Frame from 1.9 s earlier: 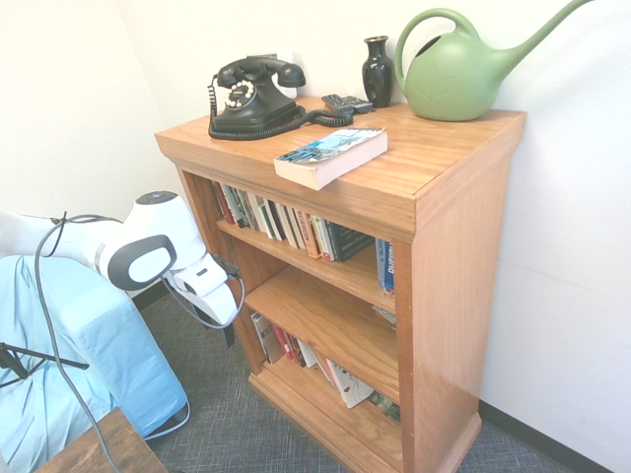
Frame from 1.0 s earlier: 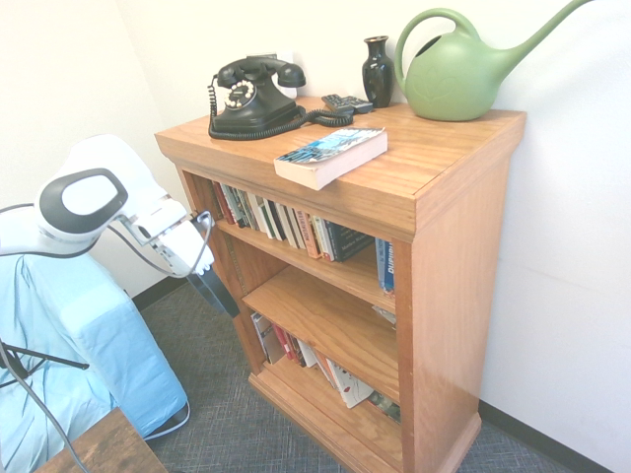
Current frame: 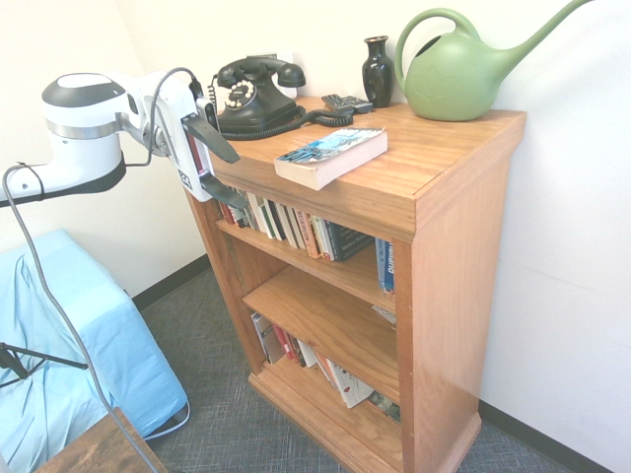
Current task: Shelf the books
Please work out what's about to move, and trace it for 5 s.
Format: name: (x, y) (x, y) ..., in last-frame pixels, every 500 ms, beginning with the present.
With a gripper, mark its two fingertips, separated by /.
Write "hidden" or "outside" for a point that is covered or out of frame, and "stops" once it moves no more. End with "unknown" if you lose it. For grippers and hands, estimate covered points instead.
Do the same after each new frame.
blue paperback book: (331, 157) (331, 157) (331, 157) (332, 157) (334, 156) (337, 156) (340, 155) (332, 152) (288, 160) (236, 203) (212, 249)
gripper: (233, 159)/(244, 201) (272, 160)/(279, 203) (291, 154)/(298, 197) (301, 147)/(308, 190) (306, 142)/(313, 186) (313, 150)/(318, 189) (316, 162)/(318, 180) (320, 168)/(321, 177) (269, 177)/(271, 184) (206, 242)/(209, 245) (190, 294)/(192, 295)

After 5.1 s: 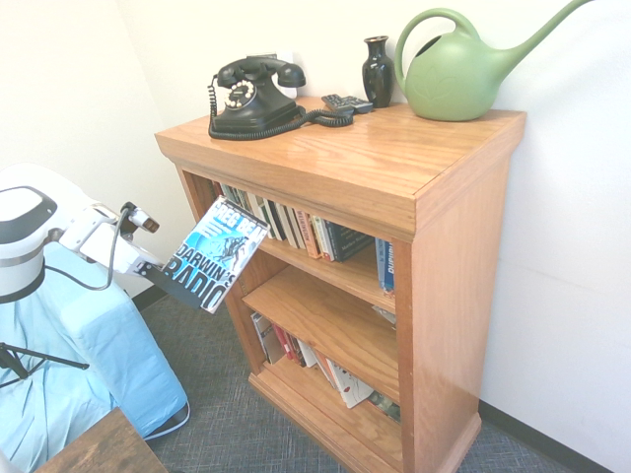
blue paperback book: (214, 254) (267, 284) (287, 295) (312, 292) (326, 289) (324, 285) (318, 281) (322, 275) (333, 267) (344, 260) (355, 255)
gripper: (196, 301)/(197, 301) (254, 334)/(253, 332) (278, 343)/(276, 342) (306, 340)/(303, 339) (322, 329)/(318, 327) (323, 336)/(318, 333) (302, 332)/(297, 328) (313, 327)/(308, 323) (320, 317)/(314, 314) (332, 314)/(325, 311) (348, 308)/(342, 305)

